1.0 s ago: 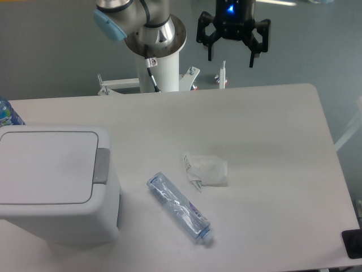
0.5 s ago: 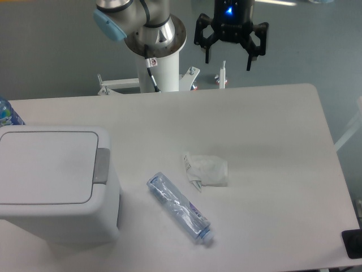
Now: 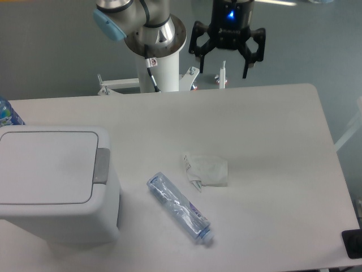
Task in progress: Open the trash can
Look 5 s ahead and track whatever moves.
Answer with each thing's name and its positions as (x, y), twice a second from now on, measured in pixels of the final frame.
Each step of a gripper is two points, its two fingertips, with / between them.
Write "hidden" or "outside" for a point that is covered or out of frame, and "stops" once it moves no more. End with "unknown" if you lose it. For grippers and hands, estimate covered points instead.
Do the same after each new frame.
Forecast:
white trash can lid: (46, 167) (46, 167) (46, 167) (46, 167) (46, 167) (46, 167) (46, 167) (46, 167) (46, 167) (37, 165) (23, 162)
gripper: (244, 74)/(205, 70) (194, 109)/(152, 103) (167, 145)/(122, 138) (153, 168)/(109, 160) (151, 172)/(107, 164) (149, 174)/(105, 166) (149, 176)/(106, 168) stops

